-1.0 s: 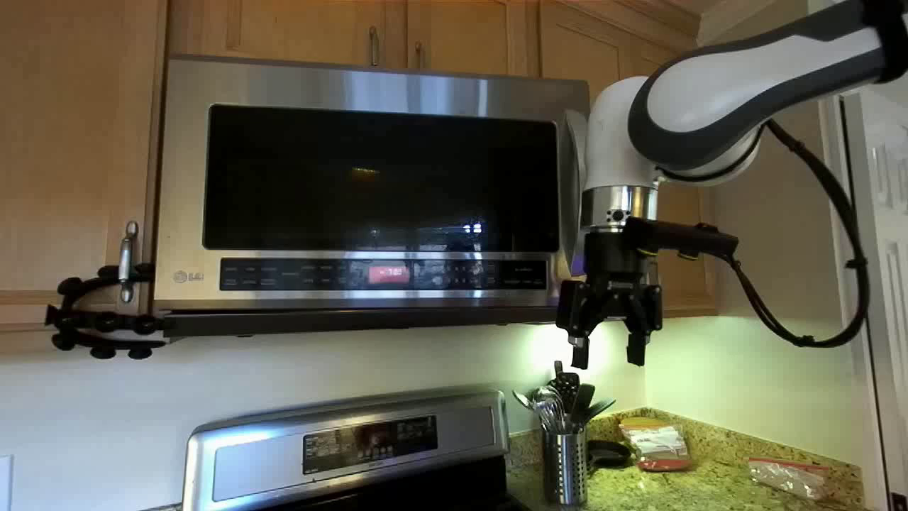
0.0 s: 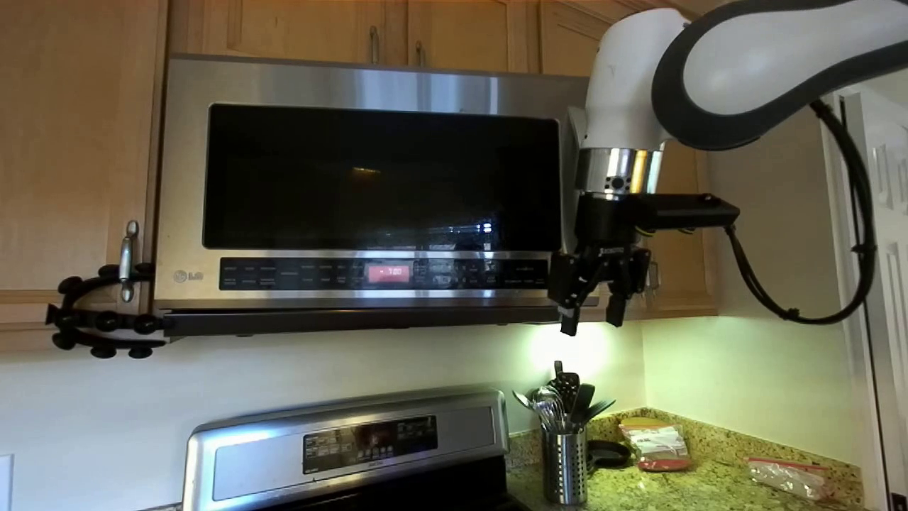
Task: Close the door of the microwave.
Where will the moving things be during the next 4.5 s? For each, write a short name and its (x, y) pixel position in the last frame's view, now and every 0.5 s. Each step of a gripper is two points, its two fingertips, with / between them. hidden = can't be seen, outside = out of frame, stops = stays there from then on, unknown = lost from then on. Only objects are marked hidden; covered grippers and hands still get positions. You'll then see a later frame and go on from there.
stainless steel microwave door: (375, 189) (375, 189) (373, 189) (367, 191) (358, 195) (350, 198) stops
black robot gripper: (567, 334)/(614, 325) (560, 278)/(589, 278) (553, 243)/(570, 249) (543, 241)/(559, 250) (526, 246)/(541, 255) (513, 252)/(526, 260) (511, 256)/(526, 264) (525, 268)/(552, 272) (539, 280)/(578, 281) (550, 290)/(599, 288)

